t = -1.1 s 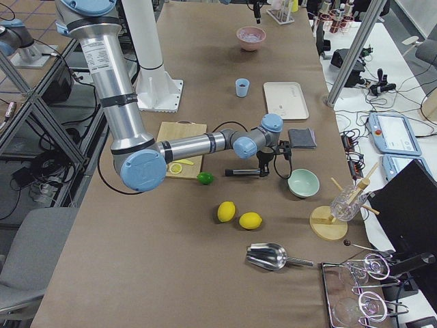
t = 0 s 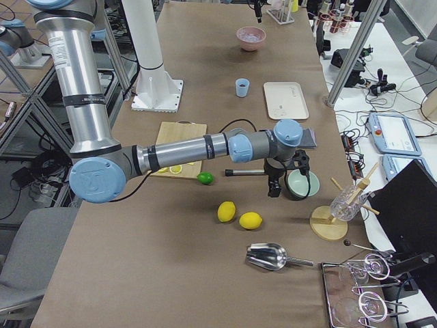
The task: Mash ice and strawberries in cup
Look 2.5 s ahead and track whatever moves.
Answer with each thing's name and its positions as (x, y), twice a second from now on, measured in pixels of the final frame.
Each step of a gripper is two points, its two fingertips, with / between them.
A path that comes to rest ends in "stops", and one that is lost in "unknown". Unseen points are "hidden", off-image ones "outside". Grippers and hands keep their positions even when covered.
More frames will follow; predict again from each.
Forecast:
robot's left gripper: (262, 19)/(261, 25) (266, 19)/(265, 25) (265, 5)/(265, 10) outside outside outside
robot's right gripper: (267, 175)/(271, 195) (248, 193)/(251, 217) (239, 202)/(240, 226) (234, 207)/(233, 231) (231, 210)/(230, 234) (230, 211)/(229, 235)

